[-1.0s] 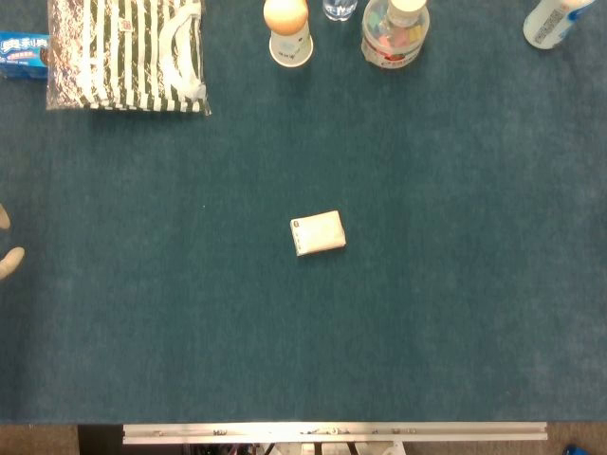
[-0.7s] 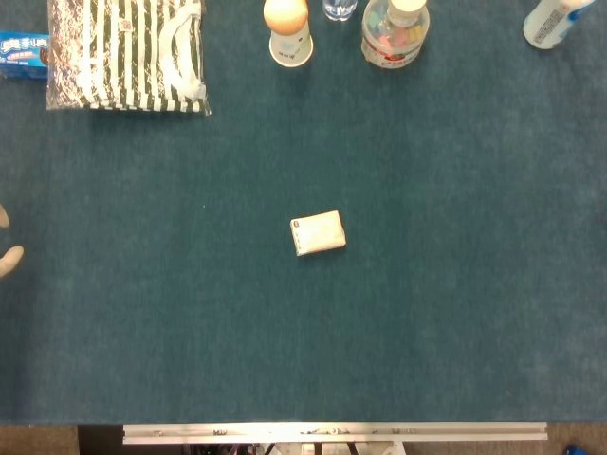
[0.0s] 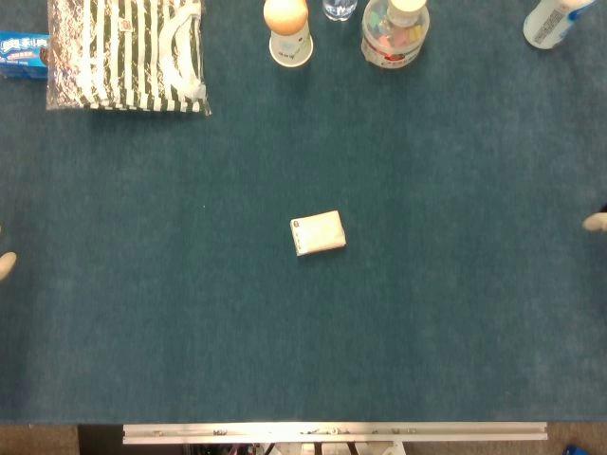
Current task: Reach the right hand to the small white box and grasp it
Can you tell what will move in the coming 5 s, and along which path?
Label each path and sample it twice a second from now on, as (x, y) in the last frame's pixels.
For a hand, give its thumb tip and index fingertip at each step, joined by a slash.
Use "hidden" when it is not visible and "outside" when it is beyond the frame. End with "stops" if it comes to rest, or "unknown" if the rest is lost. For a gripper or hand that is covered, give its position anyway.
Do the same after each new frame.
right robot hand: (605, 271)/(586, 225) (506, 248)/(490, 212) (445, 243)/(423, 193) (388, 248)/(365, 197) (363, 256)/(337, 207) (350, 254)/(324, 208) (337, 255)/(314, 209) (329, 253)/(312, 206) (324, 256)/(314, 214) (324, 257)/(316, 217) (325, 255)/(313, 208)

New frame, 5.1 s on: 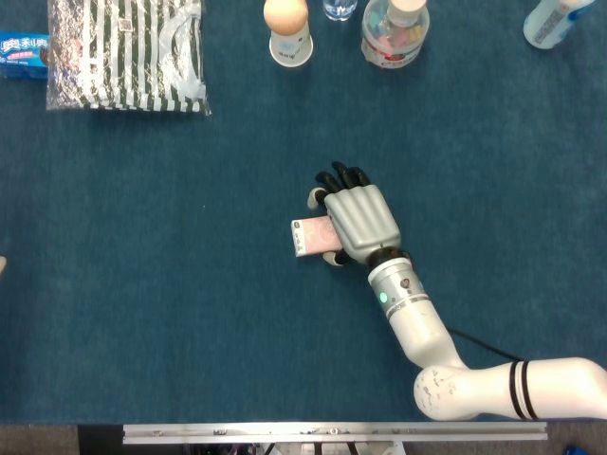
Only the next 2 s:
right robot hand: (325, 255)/(312, 206) (325, 255)/(319, 216) (328, 255)/(312, 194) (330, 256)/(322, 209) (336, 251)/(312, 163)

